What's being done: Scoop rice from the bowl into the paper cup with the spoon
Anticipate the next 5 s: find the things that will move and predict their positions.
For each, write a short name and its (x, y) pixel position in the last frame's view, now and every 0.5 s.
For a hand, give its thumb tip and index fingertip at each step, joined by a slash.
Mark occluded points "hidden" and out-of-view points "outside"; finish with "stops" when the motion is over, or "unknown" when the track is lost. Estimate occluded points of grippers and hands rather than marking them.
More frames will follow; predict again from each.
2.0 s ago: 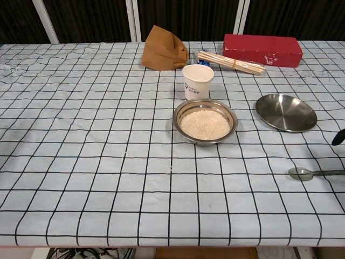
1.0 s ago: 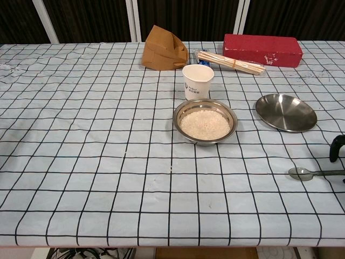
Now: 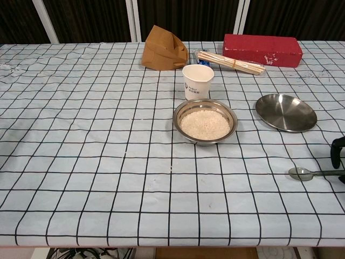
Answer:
translucent gray plastic spoon: (320, 173) (320, 173) (321, 171) (321, 159) (309, 118) (233, 79) (222, 96) (223, 97) (224, 105) (229, 117) (234, 121)
five-fingered robot hand: (340, 178)/(336, 167) (339, 176)/(337, 169) (340, 174)/(338, 168) (342, 163)/(341, 157) (325, 120)/(323, 112) (254, 78)/(252, 71) (240, 91)/(238, 84) (239, 92)/(237, 84) (240, 99)/(237, 92) (246, 116)/(245, 109) (252, 122)/(250, 115)

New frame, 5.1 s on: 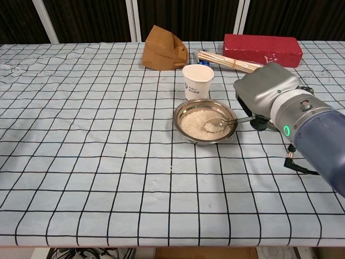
translucent gray plastic spoon: (236, 121) (233, 118) (232, 115) (230, 110) (227, 92) (227, 64) (232, 60) (226, 59) (219, 57) (215, 51) (214, 50)
five-fingered robot hand: (253, 122)/(251, 115) (252, 117)/(250, 110) (251, 115)/(249, 108) (249, 111)/(247, 103) (246, 94)/(244, 87) (245, 66)/(243, 60) (248, 62)/(246, 56) (243, 58)/(241, 52) (234, 53)/(232, 46) (226, 45)/(224, 39) (225, 44)/(223, 38)

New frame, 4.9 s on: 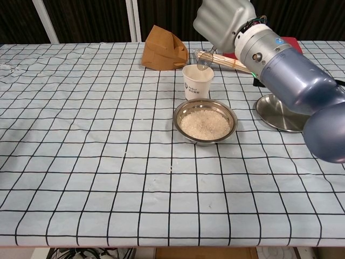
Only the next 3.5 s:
translucent gray plastic spoon: (214, 50) (216, 50) (218, 49) (264, 72) (299, 95) (310, 114) stops
five-fingered robot hand: (225, 44)/(223, 38) (226, 44)/(224, 38) (231, 44)/(228, 38) (282, 68)/(280, 62) (319, 95)/(318, 88) (330, 110)/(323, 90) (335, 112)/(320, 74) outside

